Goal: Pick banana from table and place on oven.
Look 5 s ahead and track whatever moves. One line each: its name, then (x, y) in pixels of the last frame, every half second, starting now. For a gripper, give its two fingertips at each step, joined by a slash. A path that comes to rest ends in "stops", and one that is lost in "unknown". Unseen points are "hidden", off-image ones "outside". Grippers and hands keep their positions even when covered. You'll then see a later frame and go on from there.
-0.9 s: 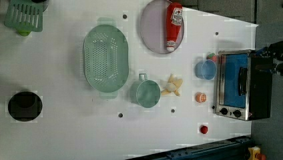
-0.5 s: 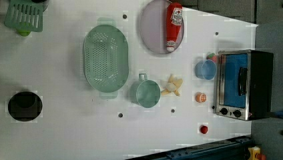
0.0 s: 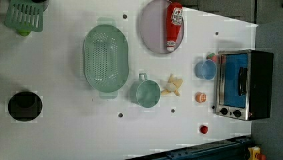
peeled yellow toy banana: (172, 86) (172, 86) (172, 86) (172, 86) (172, 85) (172, 83) (177, 77) (215, 70) (255, 66) (279, 70) (281, 72)
black robot gripper: outside (218, 86)/(231, 103) (197, 83)/(210, 96) (179, 87)/(192, 99) (165, 92)/(176, 102) (165, 88)/(171, 93) (171, 85)/(176, 89) (206, 80)/(212, 85) (246, 75)/(251, 82) (274, 76)/(279, 83) (278, 77)/(282, 83)

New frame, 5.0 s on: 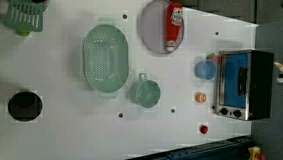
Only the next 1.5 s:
peeled yellow toy banana: (281, 72) (273, 82) (272, 86) (273, 85)
black robot gripper: (279, 76)/(282, 82) (276, 86)/(279, 92) (276, 86)/(279, 93) (279, 81)/(280, 92)

